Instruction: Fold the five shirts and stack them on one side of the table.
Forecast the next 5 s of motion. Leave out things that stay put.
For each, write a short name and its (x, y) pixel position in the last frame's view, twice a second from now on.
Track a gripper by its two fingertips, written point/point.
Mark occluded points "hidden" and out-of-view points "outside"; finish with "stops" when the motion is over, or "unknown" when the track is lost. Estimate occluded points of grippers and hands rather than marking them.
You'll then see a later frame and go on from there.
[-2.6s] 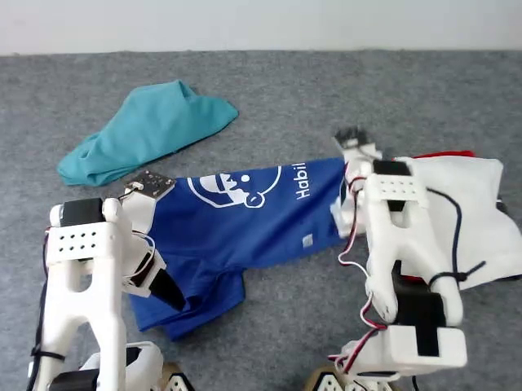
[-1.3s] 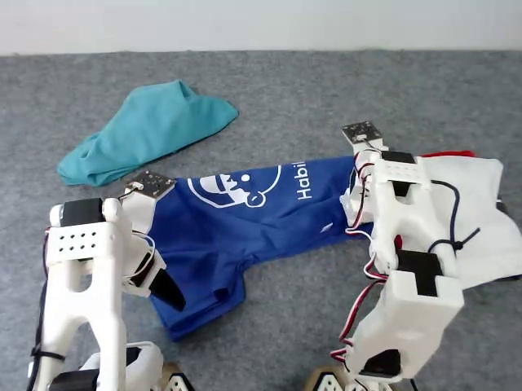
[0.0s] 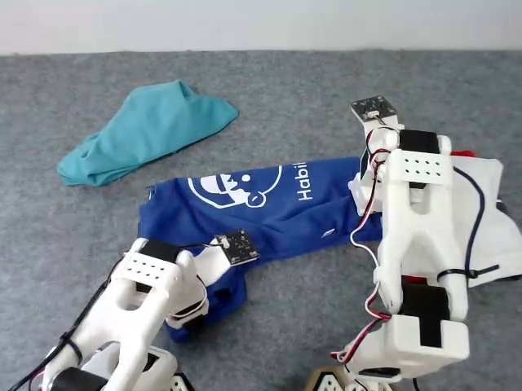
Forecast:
left gripper: (191, 332)/(170, 323) (185, 330)/(161, 315) (180, 327)/(156, 311) (179, 328)/(156, 314) (179, 334)/(158, 320) (176, 332)/(158, 319) (180, 342)/(165, 326) (179, 336)/(166, 325) (177, 331)/(168, 323) (176, 327)/(169, 323) (158, 317)/(151, 312)
right gripper: (372, 214)/(379, 214) (372, 214)/(379, 214) (372, 214)/(379, 214) (372, 214)/(379, 214) (372, 214)/(379, 214) (372, 214)/(379, 214) (372, 214)/(379, 214) (372, 214)/(379, 214) (372, 214)/(379, 214) (371, 217)/(378, 217) (367, 224)/(375, 224)

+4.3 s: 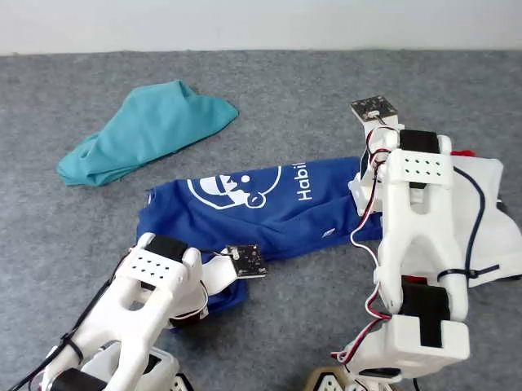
left gripper: (176, 327)/(169, 323) (176, 327)/(169, 323) (130, 302)/(124, 297) (130, 301)/(124, 296) (116, 261)/(109, 257) (118, 235)/(112, 231) (144, 244)/(130, 239) (176, 224)/(151, 219) (187, 233)/(165, 226) (197, 244)/(181, 237) (205, 245)/(192, 239)
right gripper: (372, 214)/(379, 214) (369, 221)/(376, 221) (365, 230)/(373, 230) (354, 234)/(367, 232) (346, 233)/(364, 227) (335, 237)/(354, 230) stops

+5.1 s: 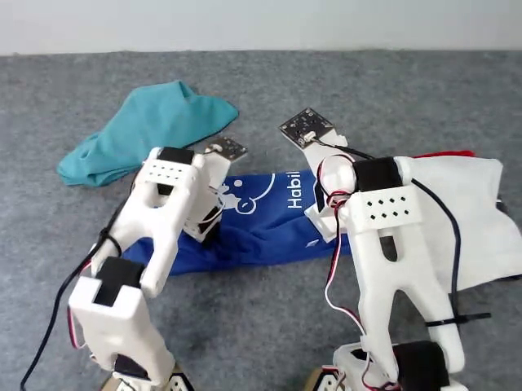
blue printed shirt: (241, 220) (241, 220) (241, 220) (241, 220) (241, 220) (241, 221) (249, 219) (263, 217) (247, 219) (223, 224) (217, 225)
left gripper: (206, 246)/(193, 239) (209, 233)/(196, 226) (191, 217)/(176, 214) (173, 202)/(157, 201) (170, 199)/(153, 199) (170, 199)/(153, 199) (170, 200)/(154, 200) (171, 202)/(154, 202) (159, 201)/(141, 202) (117, 199)/(99, 200) (117, 199)/(99, 200)
right gripper: (337, 240)/(356, 233) (337, 240)/(356, 233) (344, 241)/(364, 235) (350, 242)/(372, 237) (345, 250)/(366, 246) (346, 252)/(360, 248) (361, 241)/(369, 240) (380, 220)/(388, 219) (338, 211)/(346, 209) (257, 221)/(265, 216) (215, 237)/(222, 231)

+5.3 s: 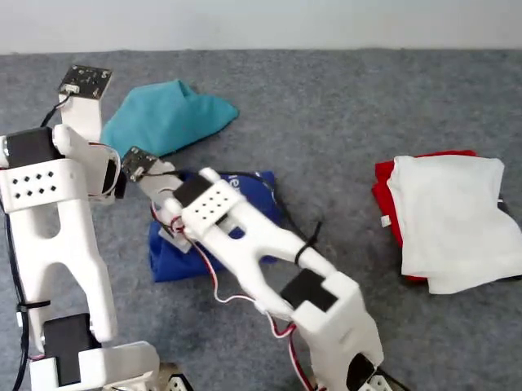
left gripper: (117, 199)/(99, 200) (112, 199)/(94, 200) (105, 199)/(87, 202) (77, 198)/(59, 202) (60, 196)/(42, 202) stops
right gripper: (190, 246)/(197, 240) (185, 241)/(192, 235) (197, 237)/(203, 231) (217, 223)/(224, 218) (241, 206)/(248, 202) (210, 238)/(216, 233) (192, 261)/(198, 255) (202, 244)/(209, 238) (186, 260)/(193, 254) (184, 252)/(195, 243) (186, 234)/(201, 222)

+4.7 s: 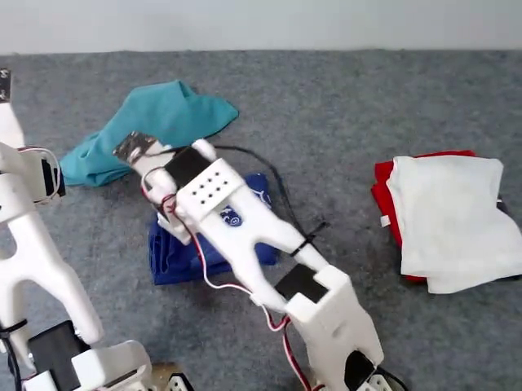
blue printed shirt: (212, 227) (211, 227) (209, 226) (208, 226) (208, 226) (208, 226) (209, 224) (213, 214) (233, 195) (314, 140) (384, 133)
right gripper: (187, 244)/(201, 233) (179, 234)/(196, 222) (180, 232)/(198, 220) (205, 225)/(223, 214) (227, 221)/(244, 211) (230, 226)/(245, 217) (232, 221)/(240, 217) (238, 204)/(245, 199) (259, 181)/(266, 178) (340, 139)/(348, 138) (395, 131)/(403, 133)

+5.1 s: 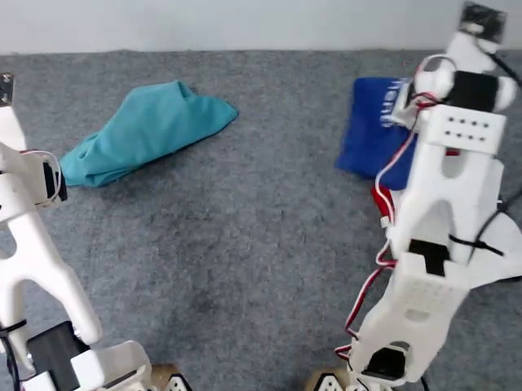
blue printed shirt: (397, 134) (420, 165) (442, 196) (451, 210) (450, 213) (449, 214) (449, 214) (448, 213) (446, 211) stops
left gripper: (63, 202)/(46, 207) (63, 202)/(46, 207) (63, 202)/(46, 207) (63, 202)/(46, 207) (63, 202)/(46, 207) (63, 202)/(46, 207) (63, 202)/(46, 207) (62, 198)/(45, 204) (61, 195)/(45, 202) (79, 188)/(62, 193) (101, 181)/(83, 183)
right gripper: (405, 131)/(413, 134) (435, 173)/(442, 177) (466, 214)/(472, 220) (479, 230)/(486, 238) (482, 230)/(489, 239) (467, 215)/(478, 224) (427, 178)/(445, 184) (417, 187)/(436, 192) (407, 196)/(427, 200) (398, 209)/(418, 211) (389, 223)/(410, 223)

